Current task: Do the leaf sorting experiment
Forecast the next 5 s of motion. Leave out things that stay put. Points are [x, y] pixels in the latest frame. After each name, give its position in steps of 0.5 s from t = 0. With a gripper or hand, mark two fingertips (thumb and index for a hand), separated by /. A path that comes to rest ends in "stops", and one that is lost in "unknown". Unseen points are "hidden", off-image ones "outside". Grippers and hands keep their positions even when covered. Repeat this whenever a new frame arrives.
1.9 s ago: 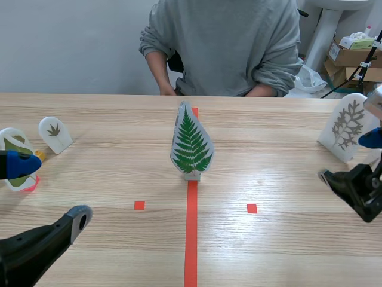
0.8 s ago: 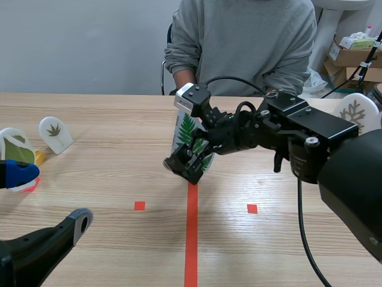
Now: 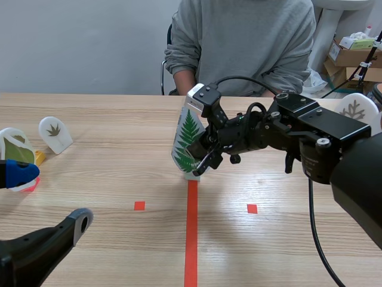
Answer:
green fern card on mint base: [193, 143] [194, 142] [247, 129] [332, 149] [365, 166] [365, 180] [365, 191] stops
small white tile with leafy sprig: hidden hidden hidden hidden hidden hidden hidden hidden [221, 67] [205, 120] [195, 152]
hand on the left: outside outside outside outside outside outside outside outside [217, 64]/[224, 81] [217, 113]/[191, 127] [217, 143]/[171, 154]
robot's right gripper: [190, 151]/[192, 148] [190, 149]/[191, 149] [248, 135]/[248, 135] [339, 159]/[340, 159] [365, 168]/[366, 168] [365, 181]/[367, 181] [350, 185]/outside [349, 226]/outside [370, 210]/outside [296, 185]/[333, 153] [290, 191]/[324, 156]

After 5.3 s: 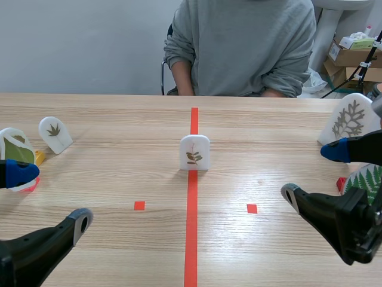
small white tile with leafy sprig: [195, 152] [195, 152] [195, 152] [195, 152] [195, 152] [195, 153] [194, 154] [194, 155] [194, 155] [197, 152] [210, 148]
robot's right gripper: [289, 191]/[324, 156] [290, 191]/[324, 156] [290, 191]/[324, 156] [291, 193]/[325, 158] [301, 195]/[336, 160] [275, 154]/[300, 128] [197, 157]/[217, 133] [181, 170]/[201, 145] [180, 172]/[191, 156] [184, 164]/[186, 162] [205, 142]/[207, 141]

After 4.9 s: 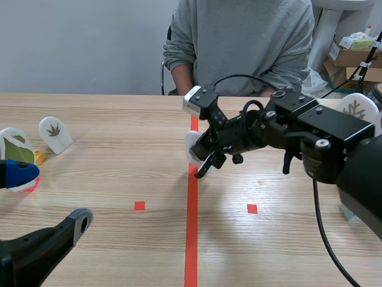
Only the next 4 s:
green fern card on mint base: [365, 191] [367, 192] [371, 194] [378, 210] stops
small white tile with leafy sprig: [199, 150] [260, 153] [325, 178] [344, 188] [347, 189] stops
white brown-frond tile with red brick: hidden [367, 175] [369, 175] hidden [377, 176] [374, 175] stops
hand on the left: outside outside outside outside [187, 77]/[183, 82] [187, 77]/[188, 88] [184, 69]/[183, 83] stops
hand on the right: outside outside outside outside [232, 75]/[222, 91] [279, 44]/[258, 61] [278, 41]/[256, 57] [279, 40]/[258, 55] [279, 40]/[258, 54]
robot's left gripper: [30, 204]/[79, 224] [30, 204]/[79, 224] [30, 204]/[79, 224] [30, 204]/[79, 224] [30, 204]/[79, 224] [30, 204]/[79, 224] [30, 204]/[79, 224] [31, 196]/[80, 217] [32, 191]/[80, 212]
robot's right gripper: [197, 150]/[198, 148] [252, 159]/[254, 158] [321, 174]/[324, 175] [339, 183]/[343, 184] [324, 185]/[357, 189] [327, 206]/[363, 199] [371, 227]/outside [306, 189]/[344, 151] [284, 206]/[320, 165]

